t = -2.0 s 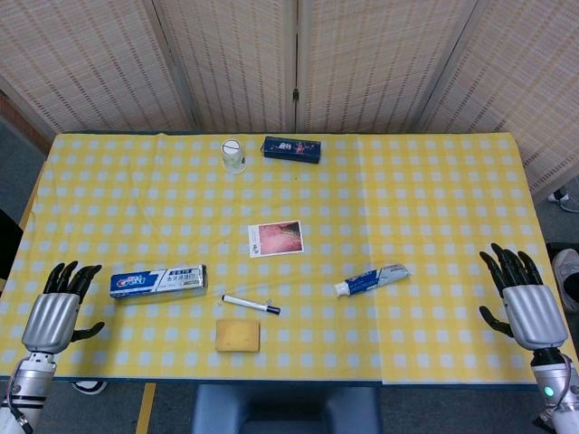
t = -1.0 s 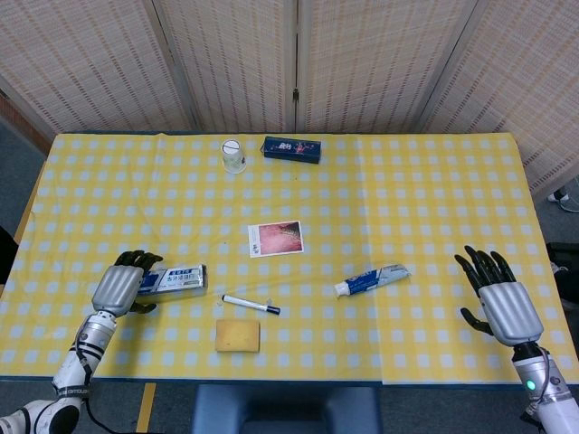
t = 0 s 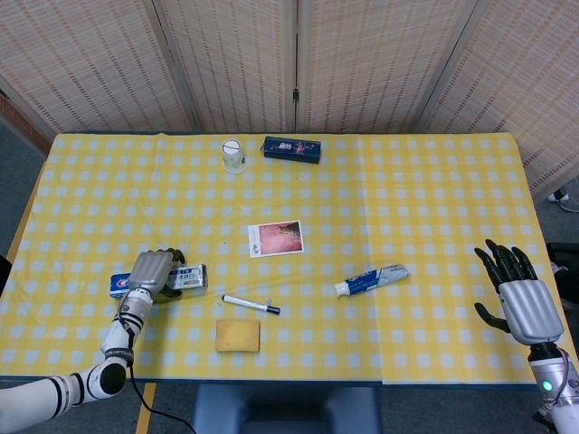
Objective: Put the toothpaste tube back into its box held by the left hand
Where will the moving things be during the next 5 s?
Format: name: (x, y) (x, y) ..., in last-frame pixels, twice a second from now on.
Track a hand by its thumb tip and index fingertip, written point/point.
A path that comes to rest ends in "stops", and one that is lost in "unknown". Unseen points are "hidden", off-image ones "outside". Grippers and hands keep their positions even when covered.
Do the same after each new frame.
blue and silver toothpaste box: (158, 283) (159, 285) (167, 293) (158, 297) (162, 297) (163, 299) (165, 302) (157, 302) (146, 301) (138, 303) (130, 301)
left robot hand: (181, 292)/(184, 261) (185, 291)/(181, 262) (192, 300)/(190, 270) (184, 304)/(182, 274) (187, 305)/(184, 275) (188, 308)/(187, 279) (190, 311)/(190, 282) (185, 310)/(183, 280) (174, 308)/(171, 278) (167, 309)/(164, 279) (160, 307)/(155, 277)
right robot hand: (476, 304)/(475, 249) (474, 307)/(473, 252) (470, 309)/(465, 255) (467, 313)/(462, 259) (468, 314)/(463, 259) (468, 314)/(465, 260) (444, 306)/(430, 255) (391, 295)/(367, 255) (368, 295)/(346, 266) (357, 293)/(340, 268) (353, 283)/(342, 262)

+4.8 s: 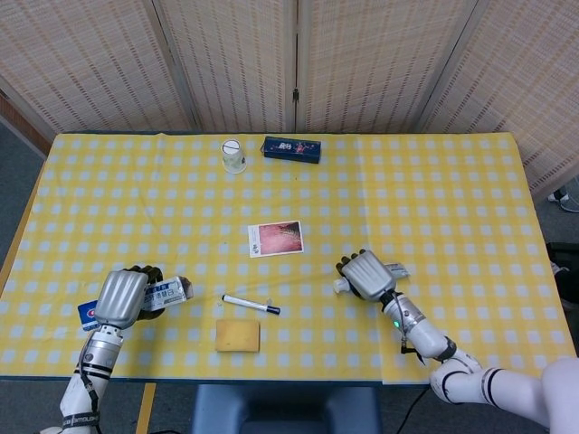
blue and silver toothpaste box: (134, 303) (124, 298) (121, 297) (122, 299) (137, 299) (175, 303) (210, 305) (227, 308) (228, 308) (225, 307) (223, 305)
toothpaste tube with white cap: (371, 278) (370, 268) (365, 263) (354, 264) (341, 258) (317, 256) (296, 257) (279, 258) (267, 260) (258, 263) (253, 264)
left robot hand: (164, 309)/(160, 278) (153, 304)/(147, 274) (150, 302)/(144, 272) (152, 304)/(145, 274) (165, 305)/(157, 274) (194, 308)/(185, 276) (229, 312)/(219, 274) (247, 318)/(236, 275) (247, 318)/(237, 275) (244, 315)/(234, 272) (241, 313)/(230, 270)
right robot hand: (351, 288)/(338, 268) (356, 276)/(347, 253) (359, 264)/(356, 247) (353, 264)/(351, 244) (343, 255)/(341, 233) (320, 250)/(318, 229) (299, 248)/(295, 227) (281, 248)/(277, 227) (266, 250)/(261, 229) (256, 255)/(251, 233) (252, 257)/(245, 235)

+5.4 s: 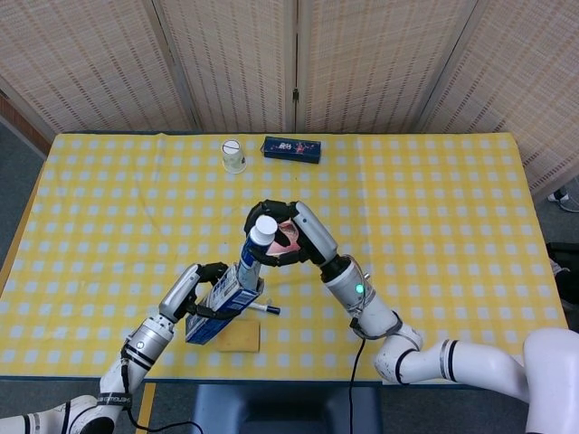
blue and silver toothpaste box: (223, 305) (223, 300) (221, 298) (218, 297) (216, 296) (206, 289) (203, 288) (204, 289) (209, 291) (219, 296) (226, 298)
toothpaste tube with white cap: (252, 258) (254, 258) (249, 268) (244, 280) (240, 281) (225, 276) (221, 276) (222, 277) (228, 280) (237, 284) hidden
left robot hand: (239, 312)/(227, 269) (237, 308)/(223, 263) (236, 306)/(222, 261) (234, 304)/(221, 259) (233, 303)/(219, 258) (223, 296)/(207, 252) (220, 295)/(204, 250) (221, 296)/(204, 251) (225, 298)/(211, 254) (235, 303)/(223, 259) (241, 306)/(227, 262)
right robot hand: (252, 250)/(246, 230) (257, 252)/(252, 234) (255, 263)/(250, 245) (252, 273)/(246, 256) (252, 278)/(254, 248) (274, 275)/(263, 220) (296, 279)/(277, 229) (312, 286)/(291, 247) (309, 298)/(292, 263) (301, 316)/(278, 281) (294, 327)/(270, 297)

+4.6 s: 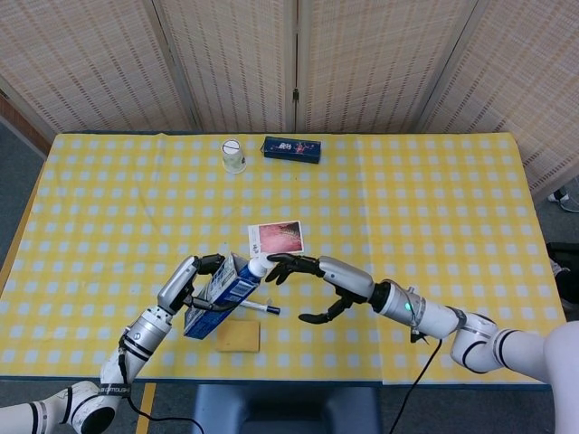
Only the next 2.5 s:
blue and silver toothpaste box: (221, 297) (227, 298) (218, 296) (187, 277) (177, 277) (176, 283)
left robot hand: (236, 304)/(224, 259) (242, 307)/(227, 262) (233, 304)/(218, 259) (205, 283)/(196, 247) (199, 284)/(193, 252) (201, 291)/(196, 261)
right robot hand: (299, 317)/(277, 283) (292, 330)/(269, 300) (299, 317)/(276, 285) (359, 295)/(342, 251) (405, 292)/(392, 243) (437, 297)/(428, 245)

